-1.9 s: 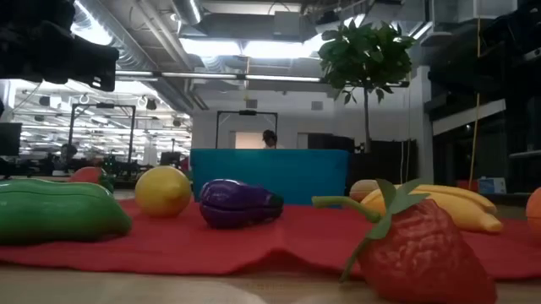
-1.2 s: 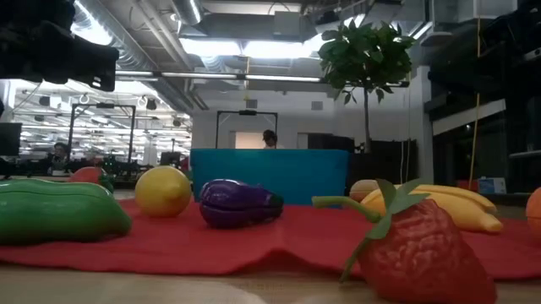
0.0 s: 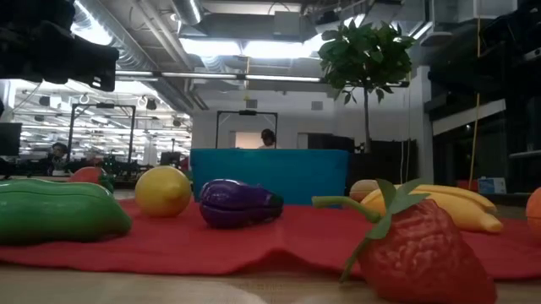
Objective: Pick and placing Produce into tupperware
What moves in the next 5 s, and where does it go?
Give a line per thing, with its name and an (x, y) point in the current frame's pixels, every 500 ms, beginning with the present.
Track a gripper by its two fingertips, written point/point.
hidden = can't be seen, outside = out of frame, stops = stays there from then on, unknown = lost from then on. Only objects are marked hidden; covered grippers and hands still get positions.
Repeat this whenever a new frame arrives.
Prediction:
robot's left gripper: (116, 57)/(116, 57) (116, 57)/(116, 57) (116, 57)/(116, 57) (116, 57)/(116, 57) (116, 56)/(116, 56) (116, 56)/(116, 56) (119, 57)/(119, 57) (146, 73)/(142, 65) (147, 80)/(148, 77) (148, 77)/(147, 71) (157, 74)/(156, 69)
robot's right gripper: (437, 74)/(431, 78) (437, 74)/(431, 78) (437, 74)/(431, 78) (437, 74)/(431, 78) (437, 74)/(431, 78) (437, 74)/(431, 78) (435, 75)/(430, 79) (424, 72)/(416, 87) (423, 63)/(415, 81) (422, 61)/(415, 79) (422, 40)/(417, 57)

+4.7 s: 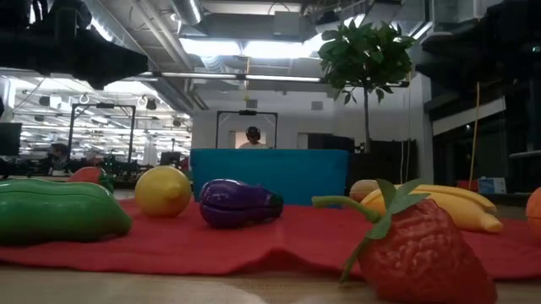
robot's left gripper: (148, 68)/(147, 61) (170, 69)/(170, 65) (193, 78)/(192, 77) (186, 89)/(186, 89) (183, 92)/(182, 91) (164, 108)/(163, 108) (157, 131)/(156, 131) stops
robot's right gripper: (426, 47)/(418, 66) (411, 38)/(409, 54) (404, 35)/(401, 47) (419, 74)/(412, 85) (423, 101)/(413, 110) (424, 135)/(414, 138) (430, 163)/(420, 161) (442, 193)/(429, 185) (447, 211)/(432, 198) (440, 212)/(428, 201) (439, 211)/(429, 202)

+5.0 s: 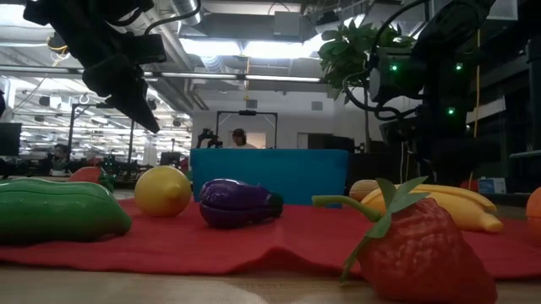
robot's right gripper: (439, 211)/(429, 202) (437, 210)/(429, 203) (437, 208)/(433, 204) (437, 207)/(434, 204) (439, 196)/(438, 195) (435, 193)/(433, 191) (435, 193)/(433, 191) (438, 194)/(432, 188) (440, 204)/(434, 198) (431, 212)/(424, 205) (439, 216)/(433, 210)

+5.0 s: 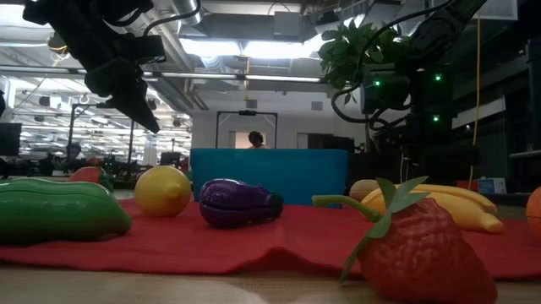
small dark berry: hidden hidden hidden hidden hidden (405, 129) (402, 123) (404, 103) (401, 86) (398, 75) (374, 86)
robot's left gripper: (156, 131)/(156, 131) (156, 131)/(156, 131) (156, 131)/(156, 131) (156, 131)/(156, 131) (156, 131)/(156, 131) (158, 130)/(157, 131) (176, 111)/(175, 111) (165, 85)/(165, 85) (149, 69)/(148, 68) stops
robot's right gripper: (439, 216)/(433, 210) (442, 217)/(438, 212) (442, 217)/(440, 213) (441, 216)/(440, 213) (429, 197)/(428, 195) (403, 140)/(404, 141) (398, 128)/(398, 130) (400, 97)/(398, 100) (401, 81)/(397, 85) (396, 73)/(392, 79) (368, 85)/(365, 91)

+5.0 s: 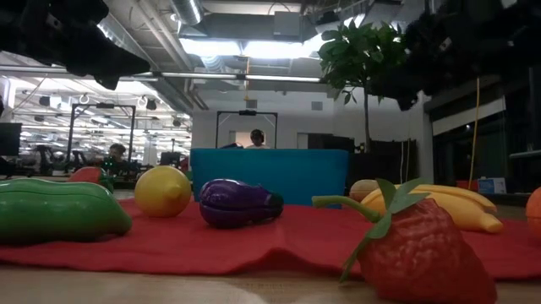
small dark berry: (374, 86) (346, 95) (317, 105) (319, 103) (320, 101) hidden hidden hidden hidden hidden hidden
robot's right gripper: (368, 85)/(365, 91) (327, 101)/(325, 104) (314, 108)/(312, 111) (316, 104)/(313, 108) (317, 115)/(313, 117) (310, 143)/(306, 145) (316, 166)/(312, 166) (318, 183)/(314, 183) (318, 183)/(308, 182) (303, 160)/(293, 161) (284, 122)/(280, 131)

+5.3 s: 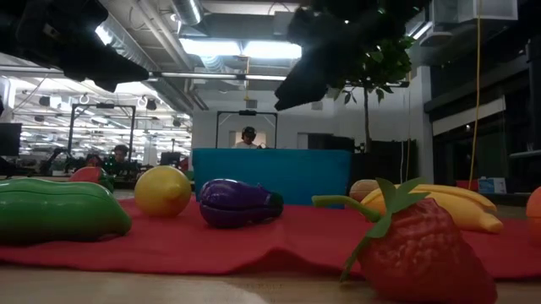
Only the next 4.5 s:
robot's left gripper: (147, 77)/(145, 75) (149, 74)/(146, 71) (150, 75)/(145, 70) (154, 80)/(146, 71) (157, 95)/(155, 91) (171, 108)/(176, 106) (182, 127)/(185, 127) (198, 143)/(198, 144) (205, 158)/(205, 157) (216, 170)/(217, 170)
robot's right gripper: (278, 100)/(277, 112) (333, 85)/(324, 100) (362, 88)/(350, 102) (360, 84)/(349, 100) (351, 92)/(348, 108) (350, 104)/(351, 116) (350, 110)/(352, 121) stops

